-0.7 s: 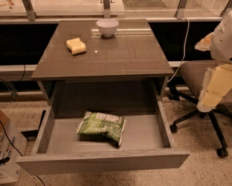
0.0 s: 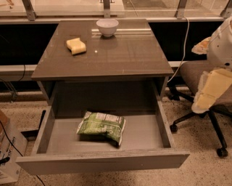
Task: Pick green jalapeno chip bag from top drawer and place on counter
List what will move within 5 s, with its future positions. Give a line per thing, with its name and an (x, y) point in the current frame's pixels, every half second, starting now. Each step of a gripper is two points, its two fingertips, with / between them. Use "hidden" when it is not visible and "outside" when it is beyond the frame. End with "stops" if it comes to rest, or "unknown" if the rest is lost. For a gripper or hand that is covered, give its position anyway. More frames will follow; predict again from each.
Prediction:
robot gripper: (198, 110)/(193, 50) (187, 112)/(187, 54) (177, 114)/(180, 59) (153, 121)/(160, 72) (141, 124)/(149, 80) (133, 127)/(141, 85) (119, 132)/(126, 93) (107, 136)/(117, 101) (102, 138)/(112, 106) (98, 140)/(108, 110) (98, 135)/(103, 115)

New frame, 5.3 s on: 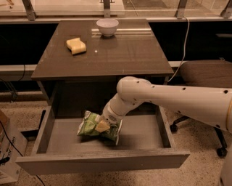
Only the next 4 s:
green jalapeno chip bag: (100, 127) (100, 123) (103, 112) (117, 90) (128, 66) (132, 46) (128, 46) (125, 48) (123, 49)
robot gripper: (98, 130)/(99, 119) (99, 124)/(100, 117) (103, 108)/(105, 102) (119, 85)/(121, 78) (129, 60)/(132, 53) (133, 41)/(136, 34) (129, 40)/(132, 34) (125, 43)/(128, 37) (122, 44)/(126, 37)

